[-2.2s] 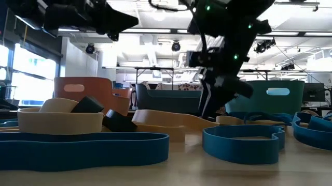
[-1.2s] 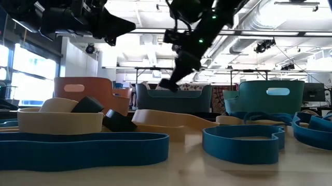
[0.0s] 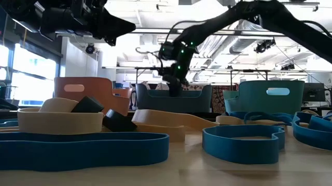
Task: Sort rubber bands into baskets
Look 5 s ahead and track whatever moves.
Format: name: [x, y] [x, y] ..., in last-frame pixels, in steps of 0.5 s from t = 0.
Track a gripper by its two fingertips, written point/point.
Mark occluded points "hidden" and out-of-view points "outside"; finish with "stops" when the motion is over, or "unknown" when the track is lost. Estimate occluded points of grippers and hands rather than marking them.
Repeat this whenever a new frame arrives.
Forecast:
robot's right gripper: [171, 102]/[171, 102] [167, 103]/[169, 103] [159, 94]/[159, 94] [159, 76]/[159, 76] [175, 60]/[175, 60] [201, 46]/[201, 46] [279, 55]/[279, 55] outside outside outside outside

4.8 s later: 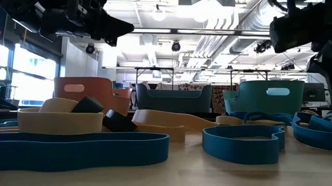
blue rubber band: [327, 120] [327, 120] [327, 120] [327, 119] [322, 101] [266, 93] [208, 70] [173, 55] [171, 53] [165, 52] [147, 53]
robot's left gripper: [134, 28]/[133, 27] [134, 28]/[133, 27] [133, 29]/[133, 29] [133, 31]/[133, 30] [133, 31]/[133, 31] [126, 45]/[126, 44] [129, 45]/[128, 44] [152, 53]/[152, 50] [168, 33]/[167, 29] [174, 34]/[174, 31] [159, 25]/[159, 25]
robot's right gripper: outside outside outside outside [326, 93]/[326, 93] [232, 66]/[232, 66] [181, 40]/[181, 40] [169, 26]/[169, 26] [168, 24]/[168, 24] [167, 22]/[167, 22] [169, 29]/[170, 30]

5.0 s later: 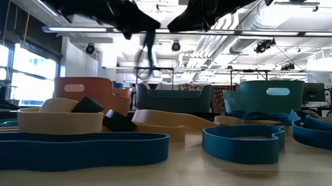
blue rubber band: [147, 53] [114, 50] [115, 55] [114, 61] [108, 68] [103, 75] [100, 80] hidden hidden hidden hidden
robot's left gripper: [159, 25]/[159, 25] [131, 25]/[131, 25] [128, 24]/[128, 24] [118, 50]/[118, 50] [114, 48]/[114, 48] [109, 55]/[109, 55] [108, 60]/[109, 59] [105, 61]/[105, 61] [124, 44]/[124, 44] [118, 36]/[118, 36] [115, 33]/[115, 33]
robot's right gripper: [169, 29]/[170, 30] [170, 34]/[170, 34] [170, 34]/[170, 34] [170, 34]/[170, 34] [170, 34]/[170, 34] [170, 34]/[170, 34] [170, 34]/[170, 34] [170, 34]/[170, 35] [170, 34]/[170, 34] [173, 40]/[173, 40] [176, 52]/[176, 52]

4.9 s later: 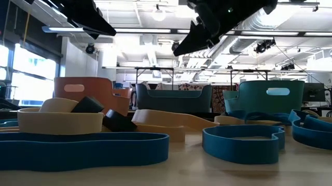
tan rubber band: [174, 121] [174, 121] [174, 121] [174, 121] [174, 121] [174, 121] [178, 116] [192, 98] [220, 91] [253, 86] hidden
robot's left gripper: [115, 33]/[115, 33] [119, 30]/[119, 30] [123, 49]/[123, 49] [118, 54]/[118, 54] [118, 54]/[118, 54] [118, 55]/[118, 55] [120, 56]/[120, 56] [129, 57]/[129, 57] [134, 53]/[134, 53] stops
robot's right gripper: [175, 54]/[175, 54] [196, 61]/[196, 61] [296, 74]/[296, 74] [295, 63]/[288, 68] [219, 78]/[217, 84] [198, 111]/[199, 114] [197, 124]/[197, 124] [194, 72]/[194, 72] [235, 52]/[235, 52] [251, 72]/[251, 72] [261, 94]/[261, 94]

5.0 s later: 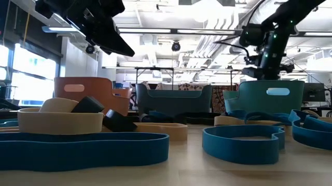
small black rubber band: [127, 121] [127, 121] [127, 121] [127, 121] [127, 121] [126, 112] [126, 102] [125, 72] [115, 53] [106, 70] [115, 77]
robot's left gripper: [133, 54]/[133, 54] [132, 55]/[132, 55] [128, 60]/[128, 60] [117, 72]/[117, 71] [130, 90]/[128, 89] [126, 113]/[124, 113] [122, 124]/[121, 124] [126, 76]/[126, 76] [118, 53]/[118, 53] [107, 79]/[107, 79] [113, 88]/[113, 88]
robot's right gripper: [261, 94]/[261, 94] [264, 94]/[268, 92] [254, 79]/[255, 79] [228, 59]/[228, 60] [226, 46]/[226, 46] [221, 54]/[221, 54] [221, 54]/[221, 54] [220, 54]/[220, 54] [221, 53]/[221, 53] [220, 53]/[220, 53] [217, 52]/[217, 52]

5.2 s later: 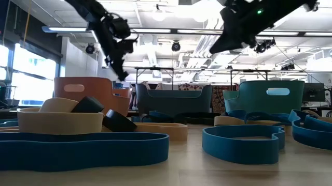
small black rubber band: [123, 76] [148, 75] [155, 90] [159, 93] hidden hidden hidden hidden hidden hidden hidden
robot's left gripper: [125, 80]/[125, 80] [149, 79]/[149, 79] [154, 95]/[154, 95] [157, 95]/[156, 95] [159, 95]/[159, 95] [161, 86]/[161, 86] [158, 69]/[158, 69] [153, 59]/[153, 59] [156, 54]/[156, 54] [157, 50]/[157, 50] [160, 51]/[160, 51]
robot's right gripper: [210, 52]/[210, 52] [203, 55]/[203, 55] [204, 58]/[204, 58] [204, 59]/[204, 59] [205, 61]/[205, 61] [204, 60]/[204, 60] [198, 67]/[198, 67] [195, 76]/[195, 76] [199, 82]/[204, 84] [202, 80]/[207, 81] [203, 100]/[207, 98]

